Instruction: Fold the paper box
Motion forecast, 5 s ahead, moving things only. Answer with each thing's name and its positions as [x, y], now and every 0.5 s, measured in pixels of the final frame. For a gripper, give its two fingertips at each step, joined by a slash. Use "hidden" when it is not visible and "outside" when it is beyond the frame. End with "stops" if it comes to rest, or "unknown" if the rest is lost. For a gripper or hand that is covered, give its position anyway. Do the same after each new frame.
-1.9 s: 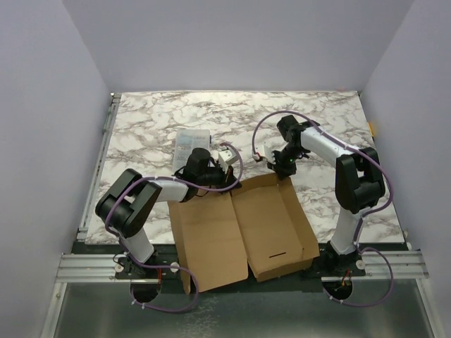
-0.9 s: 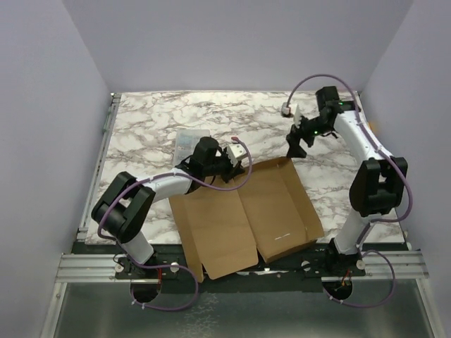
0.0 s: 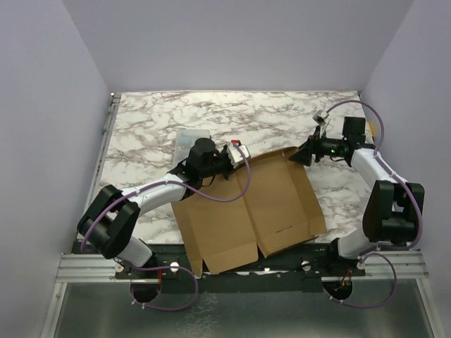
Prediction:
brown cardboard box: [248, 209] [251, 208] [253, 216] [253, 222] [253, 223] [253, 223] [253, 223] [253, 223] [252, 219] [253, 217] [257, 214]
robot's left gripper: [247, 162]/[247, 162] [247, 161]/[247, 161] [247, 165]/[250, 170] [251, 149]/[262, 166] [252, 160]/[260, 173] [253, 162]/[259, 172] [253, 170]/[258, 178] [257, 172]/[260, 176] [259, 171]/[259, 172] [260, 170]/[261, 171] [261, 166]/[262, 167]
robot's right gripper: [289, 157]/[295, 150] [290, 150]/[293, 147] [288, 151]/[289, 149] [283, 158]/[286, 156] [282, 162]/[293, 150] [276, 170]/[282, 161] [275, 171]/[281, 164] [273, 170]/[278, 163] [273, 169]/[276, 162] [273, 169]/[276, 163] [275, 164]/[280, 158]

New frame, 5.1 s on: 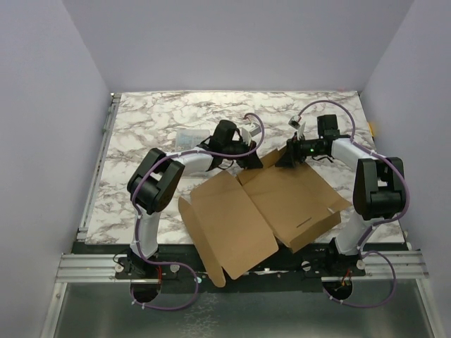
brown cardboard box: [258, 213] [255, 218] [254, 219] [252, 220] [250, 218] [246, 205] [247, 193] [261, 155] [258, 141] [251, 140] [249, 140]
robot's left gripper: [262, 165]/[263, 165] [261, 165]/[264, 167] [262, 166]/[265, 169] [262, 166]/[266, 170] [260, 164]/[262, 166] [260, 150]/[262, 153] [262, 125]/[273, 141] [241, 101]/[253, 106] [277, 122]/[298, 119] [268, 111]/[285, 102] [265, 102]/[279, 93]
robot's right gripper: [275, 165]/[281, 159] [275, 164]/[279, 159] [273, 162]/[274, 161] [272, 161]/[272, 161] [279, 157]/[283, 148] [282, 166]/[288, 156] [284, 159]/[284, 159] [301, 121]/[301, 121] [298, 114]/[298, 114] [290, 117]/[290, 117] [290, 116]/[290, 116]

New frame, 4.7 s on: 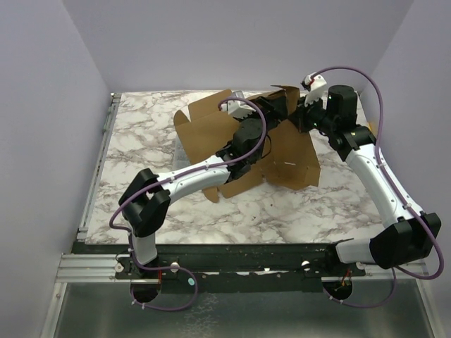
brown cardboard box: [249, 141] [249, 140] [249, 139] [249, 139] [249, 139] [249, 140] [250, 142] [252, 146] [258, 139] [264, 135] [259, 145]
robot's left gripper: [266, 106]/[282, 96] [264, 103]/[278, 94] [264, 104]/[277, 95] [268, 101]/[282, 93] [267, 100]/[277, 92] [269, 98]/[273, 95] [266, 95]/[267, 94] [264, 98]/[264, 98] [242, 108]/[242, 108] [239, 105]/[259, 103] [231, 93]/[252, 109]
robot's right gripper: [290, 116]/[290, 116] [289, 116]/[289, 116] [288, 116]/[288, 116] [288, 116]/[288, 116] [288, 116]/[288, 116] [289, 116]/[289, 116] [287, 117]/[287, 117] [289, 117]/[289, 117] [299, 110]/[299, 110] [293, 113]/[293, 113] [288, 112]/[288, 112]

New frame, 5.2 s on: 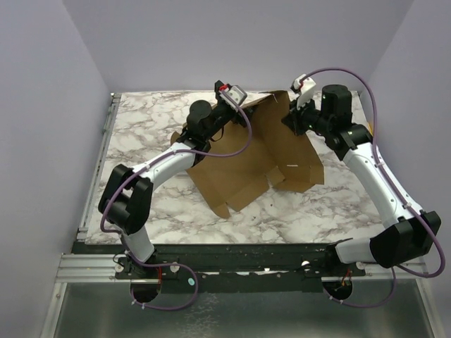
brown cardboard box: [253, 154] [255, 155] [256, 159] [260, 159] [266, 157] [264, 178] [266, 180] stops
robot's left gripper: [239, 87]/[257, 104] [257, 103]/[258, 104] [255, 108]/[256, 110] [250, 109]/[259, 122] [248, 114]/[264, 128] [258, 112]/[274, 127] [254, 124]/[270, 137] [255, 118]/[271, 128] [258, 127]/[273, 139] [262, 133]/[275, 146] [266, 133]/[278, 151]
robot's right gripper: [284, 119]/[284, 119] [285, 119]/[285, 119] [288, 120]/[288, 120] [290, 123]/[290, 123] [301, 127]/[301, 127] [301, 154]/[310, 152] [307, 144]/[322, 137] [307, 142]/[308, 142] [301, 142]/[301, 142] [295, 142]/[295, 142] [297, 134]/[298, 134]

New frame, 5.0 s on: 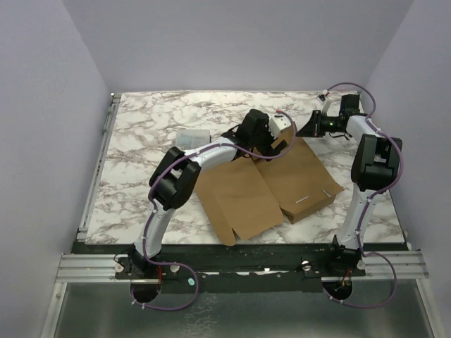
robot's left gripper: [266, 134]/[278, 152] [267, 132]/[277, 152] [267, 134]/[276, 155] [264, 134]/[273, 155] [263, 136]/[269, 151] [257, 134]/[265, 147] [255, 130]/[264, 141] [262, 126]/[270, 136] [261, 131]/[269, 139] stops
robot's right gripper: [297, 135]/[297, 135] [297, 134]/[297, 134] [290, 137]/[290, 137] [286, 138]/[286, 138] [284, 138]/[284, 138] [295, 132]/[298, 132] [296, 142]/[302, 142] [297, 128]/[301, 127] [294, 116]/[298, 114] [288, 110]/[290, 110] [284, 117]/[285, 117]

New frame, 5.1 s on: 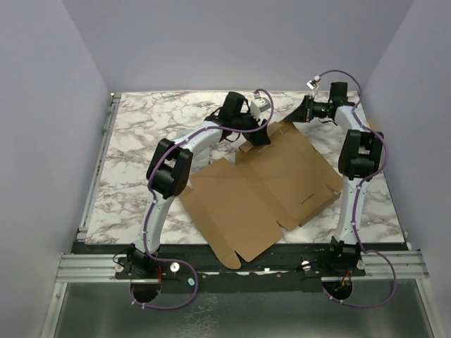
brown cardboard box: [260, 191] [258, 192] [255, 193] [251, 196] [249, 198] [249, 199] [253, 199] [247, 199] stops
robot's left gripper: [262, 133]/[269, 141] [260, 132]/[267, 140] [259, 134]/[267, 142] [258, 139]/[265, 146] [258, 138]/[265, 146] [258, 139]/[266, 148] stops
robot's right gripper: [284, 119]/[285, 119] [285, 122]/[285, 121] [285, 131]/[285, 130] [285, 143]/[286, 143] [287, 142]/[289, 142] [287, 142]/[289, 142] [288, 138]/[290, 137] [289, 142]/[293, 140] [288, 143]/[293, 141] [290, 146]/[290, 146] [287, 147]/[289, 147]

